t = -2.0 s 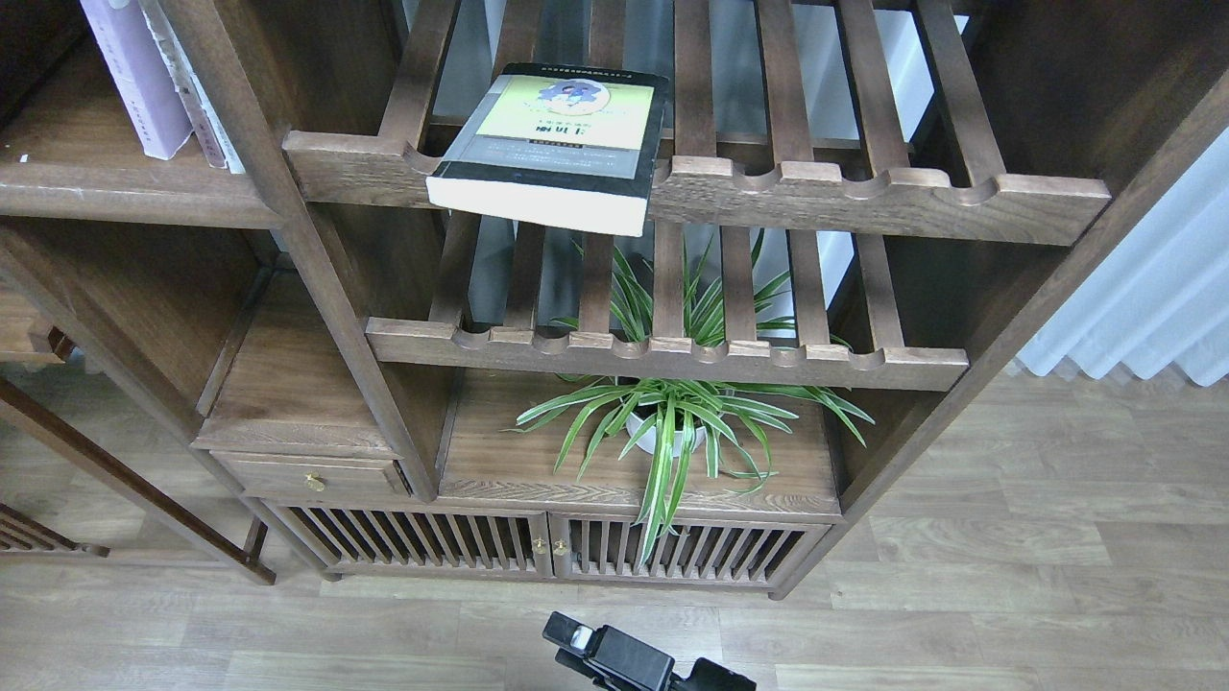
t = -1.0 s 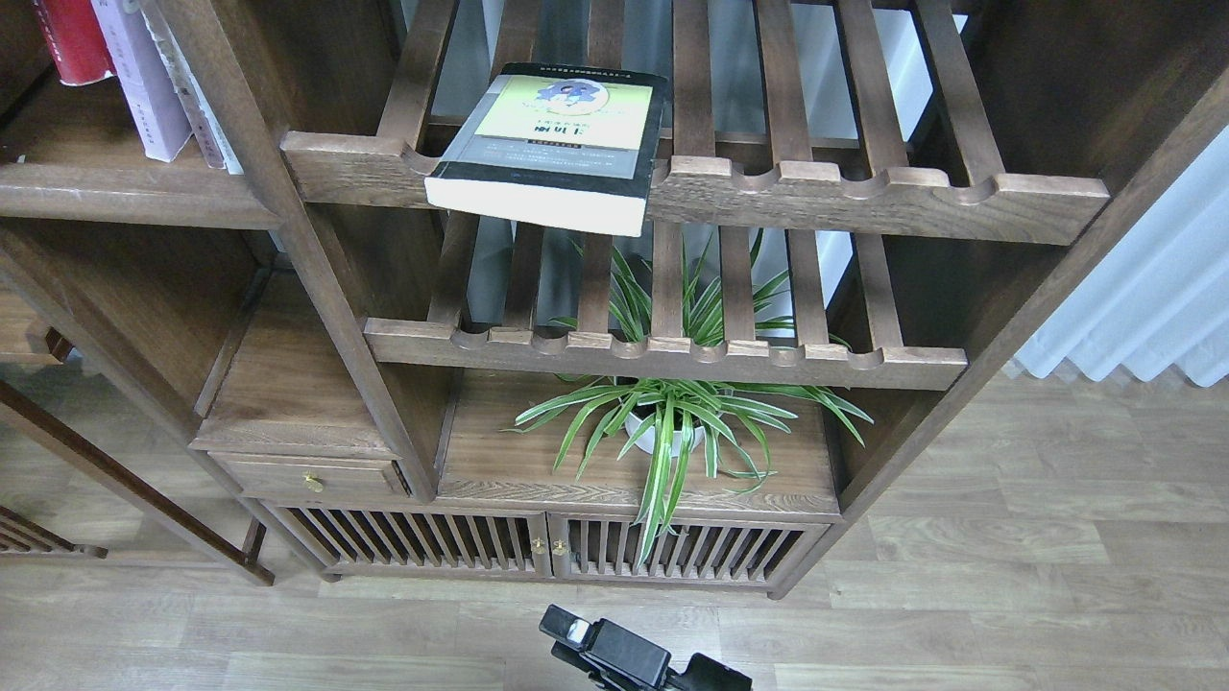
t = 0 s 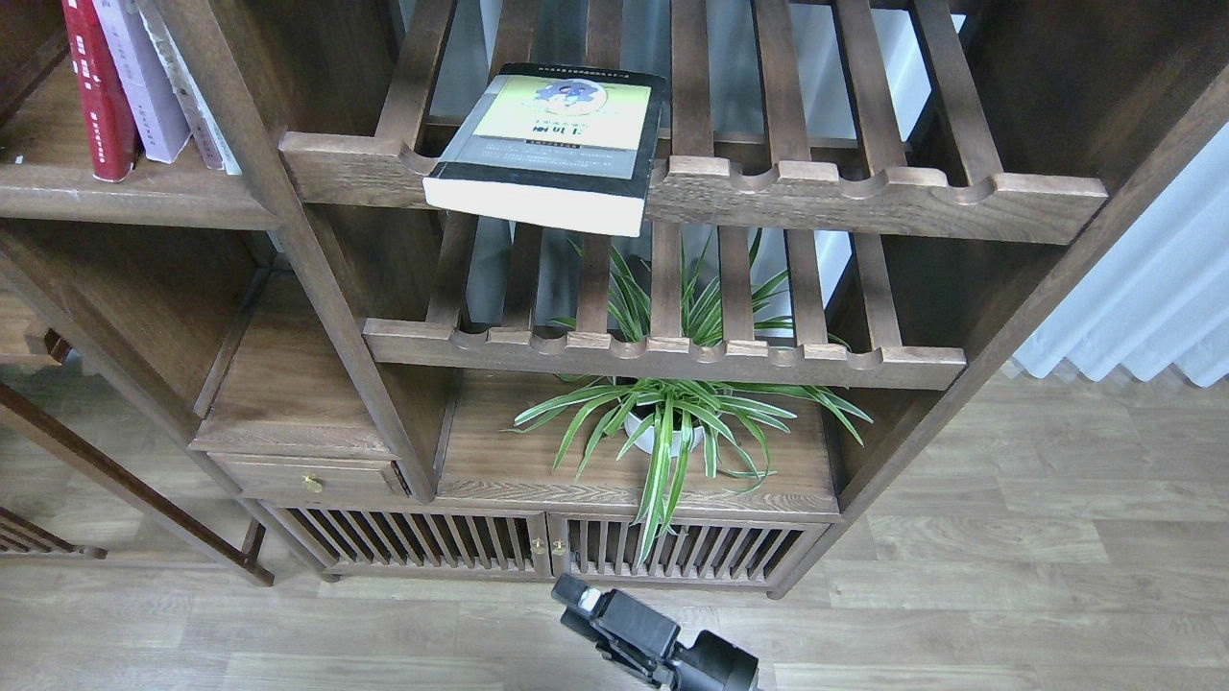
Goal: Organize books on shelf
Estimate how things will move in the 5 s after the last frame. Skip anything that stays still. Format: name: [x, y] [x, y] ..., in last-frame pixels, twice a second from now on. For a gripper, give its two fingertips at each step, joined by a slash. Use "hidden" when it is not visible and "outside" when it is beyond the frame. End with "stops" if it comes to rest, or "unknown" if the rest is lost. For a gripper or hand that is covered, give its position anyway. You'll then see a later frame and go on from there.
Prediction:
thick black book with green cover panel: [549, 146] [549, 146] [549, 146] [549, 146] [549, 146] [549, 146] [550, 145] [565, 130] [559, 141] [517, 263] [562, 416]
robot's left gripper: outside outside/[1, 77] outside/[105, 310] outside/[120, 393] outside/[113, 399] outside/[109, 395] outside/[106, 391] outside/[100, 387] outside/[89, 386] [128, 419]/[227, 456] [272, 458]/[353, 498]
robot's right gripper: [586, 556]/[538, 632] [607, 491]/[549, 549] [599, 440]/[536, 499] [554, 299]/[488, 371] [543, 210]/[463, 294] [562, 158]/[482, 233] [587, 132]/[508, 199] [593, 130]/[545, 168] [561, 175]/[557, 178] [516, 357]/[513, 360] [574, 463]/[571, 466]

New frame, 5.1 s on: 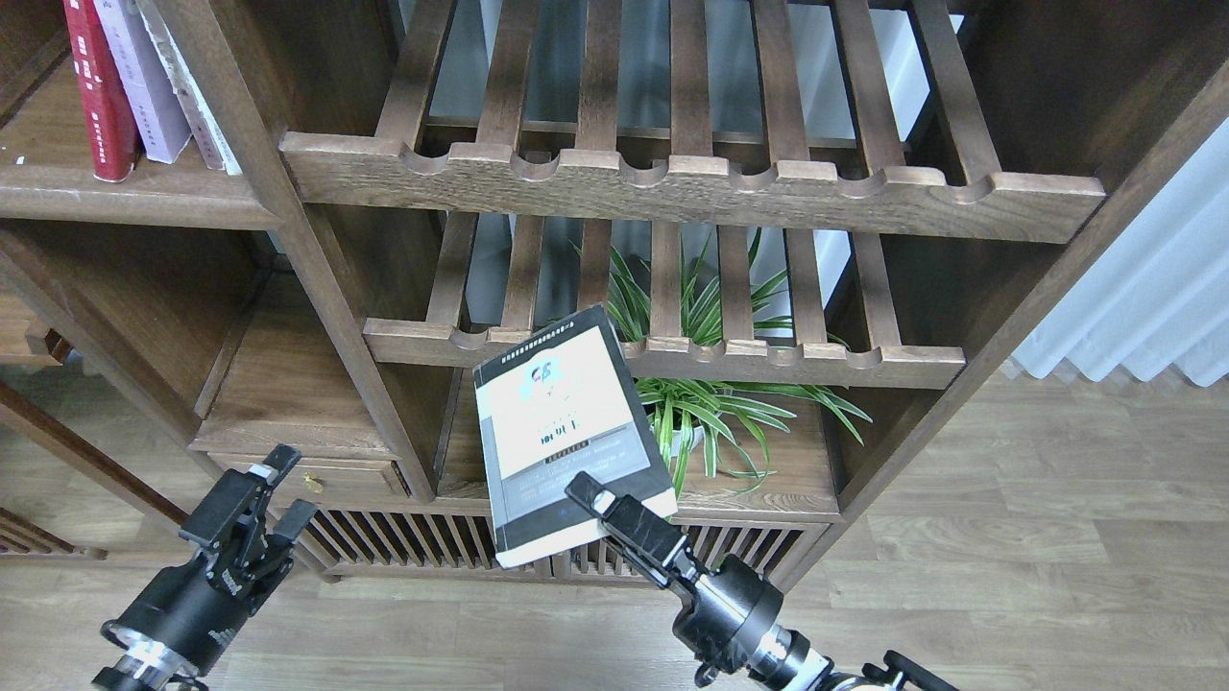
thick black book with green cover panel: [570, 438] [495, 505] [482, 512] [484, 518] [474, 515] [423, 478] [236, 372] hidden hidden hidden hidden
robot's left gripper: [278, 454]/[359, 495] [355, 465]/[432, 507] [412, 455]/[481, 486] [461, 449]/[477, 456] [413, 461]/[422, 465] [359, 431]/[368, 437] [171, 327]/[184, 336] outside outside outside outside
robot's right gripper: [575, 471]/[571, 475] [507, 539]/[503, 544] [462, 571]/[458, 576] [466, 576]/[462, 582] [497, 552]/[493, 557] [552, 479]/[489, 565] [584, 471]/[522, 550] [597, 474]/[535, 547] [589, 478]/[526, 552] [589, 496]/[526, 571] [587, 497]/[525, 572]

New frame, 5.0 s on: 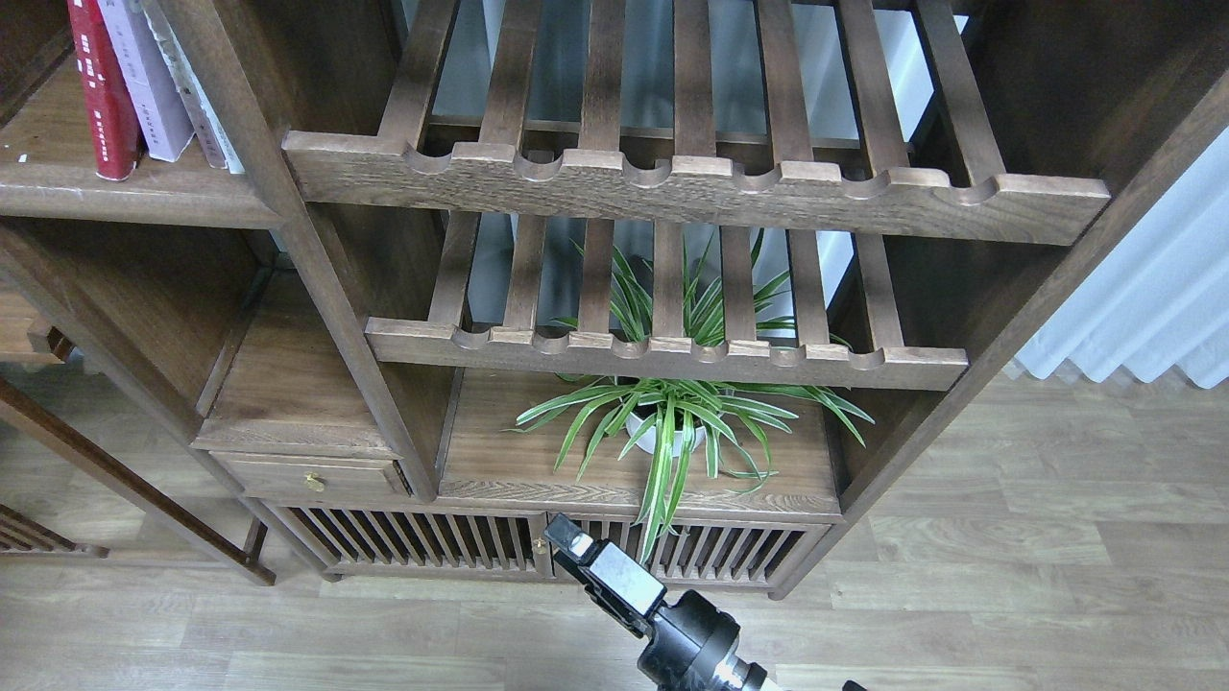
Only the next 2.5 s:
robot's left gripper: outside outside outside outside outside outside/[13, 100]
robot's right gripper: [587, 497]/[525, 572] [588, 500]/[525, 575] [589, 504]/[526, 578] [590, 505]/[527, 579] [602, 491]/[538, 563] [612, 478]/[548, 548]

